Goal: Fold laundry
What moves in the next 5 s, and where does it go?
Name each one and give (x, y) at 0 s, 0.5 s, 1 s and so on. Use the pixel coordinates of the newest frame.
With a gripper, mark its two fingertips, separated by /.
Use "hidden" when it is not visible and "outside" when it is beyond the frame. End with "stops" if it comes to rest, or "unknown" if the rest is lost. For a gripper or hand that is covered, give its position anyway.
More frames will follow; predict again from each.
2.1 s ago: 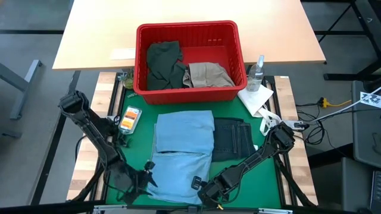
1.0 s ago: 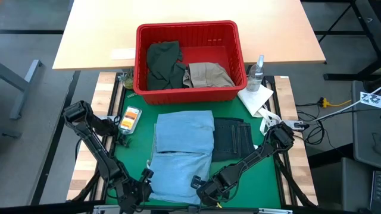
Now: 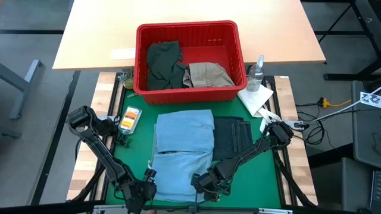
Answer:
light blue jeans: (182, 156) (182, 156) (182, 156) (183, 154) (183, 152) (183, 145) (184, 138) (184, 131) (183, 128) (182, 127) (180, 125)
left gripper: (157, 192)/(153, 199) (158, 193)/(155, 198) (158, 194)/(157, 197) (158, 192)/(157, 194) (155, 182)/(154, 185) (152, 157)/(151, 159) (156, 139)/(155, 142) (160, 122)/(159, 124) (161, 115)/(160, 117) (162, 111)/(161, 113) (163, 109)/(160, 112)
right gripper: (198, 193)/(199, 197) (198, 194)/(199, 196) (198, 193)/(200, 196) (200, 191)/(201, 194) (206, 182)/(207, 185) (209, 155)/(210, 157) (208, 134)/(209, 136) (207, 113)/(207, 115) stops

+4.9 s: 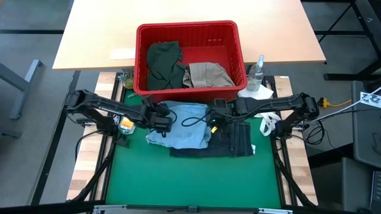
left gripper: (163, 108)/(161, 110) (165, 112)/(158, 117) (175, 112)/(168, 117) (174, 115)/(169, 118) (170, 123)/(165, 125) (168, 132)/(164, 134) (166, 138)/(162, 139) (162, 140)/(159, 141) (163, 142)/(159, 143) (166, 143)/(163, 144) (163, 144)/(160, 146)
right gripper: (208, 111)/(208, 113) (202, 112)/(206, 115) (196, 112)/(201, 115) (196, 115)/(199, 117) (194, 123)/(197, 125) (191, 133)/(194, 135) (192, 138)/(194, 140) (194, 139)/(197, 141) (195, 142)/(198, 144) (196, 147)/(199, 149) (197, 147)/(200, 148)

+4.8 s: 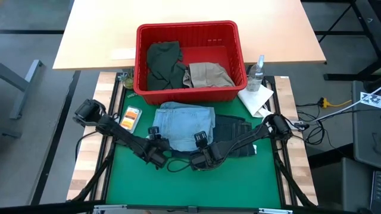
left gripper: (165, 143)/(162, 145) (160, 145)/(157, 146) (157, 134)/(154, 136) (158, 124)/(155, 125) (158, 118)/(155, 119) (158, 119)/(155, 121) (155, 121)/(152, 122) (154, 122)/(151, 124) (154, 122)/(151, 124) (153, 123)/(150, 125) (150, 126)/(147, 130)
right gripper: (196, 147)/(199, 149) (198, 147)/(201, 148) (201, 136)/(204, 137) (198, 126)/(200, 128) (196, 119)/(198, 122) (199, 128)/(202, 131) (213, 126)/(214, 131) (223, 124)/(224, 133) (217, 126)/(219, 135) (212, 127)/(214, 136) (211, 128)/(213, 135)

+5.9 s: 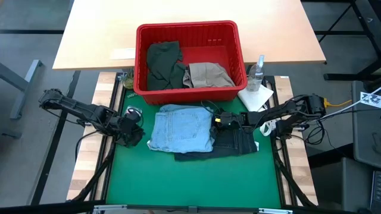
left gripper: (145, 133)/(141, 139) (149, 129)/(145, 136) (153, 127)/(150, 136) (159, 130)/(156, 138) (164, 131)/(161, 139) (165, 130)/(161, 138) (165, 129)/(162, 137) (167, 129)/(164, 136) (168, 130)/(166, 133) (166, 128)/(165, 131) (166, 126)/(165, 129)

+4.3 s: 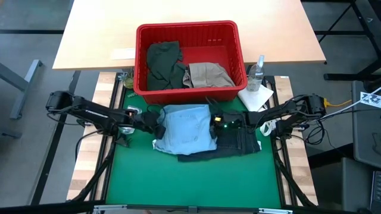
light blue jeans: (185, 129) (185, 128) (188, 127) (190, 126) (192, 125) (204, 129) (212, 133) (214, 136) (213, 135) (211, 134) (210, 134)
left gripper: (167, 129)/(166, 132) (165, 127)/(164, 130) (168, 125)/(167, 128) (171, 124)/(170, 127) (174, 123)/(174, 126) (188, 128)/(187, 131) (196, 132)/(194, 135) (195, 134)/(194, 136) (193, 134)/(190, 139) (189, 131)/(181, 142) (184, 132)/(177, 142)
right gripper: (210, 129)/(210, 132) (210, 127)/(211, 130) (213, 124)/(214, 127) (216, 121)/(217, 124) (219, 119)/(220, 122) (227, 120)/(228, 123) (234, 124)/(235, 127) (237, 131)/(238, 134) (237, 131)/(240, 137) (240, 129)/(244, 138) (244, 127)/(248, 136)

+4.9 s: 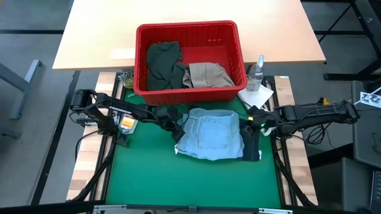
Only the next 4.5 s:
left gripper: (185, 132)/(178, 142) (180, 131)/(173, 140) (186, 134)/(179, 143) (192, 137)/(186, 145) (193, 134)/(187, 143) (193, 130)/(187, 139) (195, 128)/(189, 136) (196, 127)/(190, 135) (192, 130)/(186, 138) (188, 134)/(182, 141)
right gripper: (243, 128)/(248, 136) (248, 125)/(252, 134) (241, 133)/(246, 141) (235, 140)/(240, 148) (237, 140)/(242, 148) (238, 136)/(243, 144) (232, 131)/(236, 140) (226, 125)/(230, 134) (230, 130)/(234, 139) (235, 134)/(239, 143)

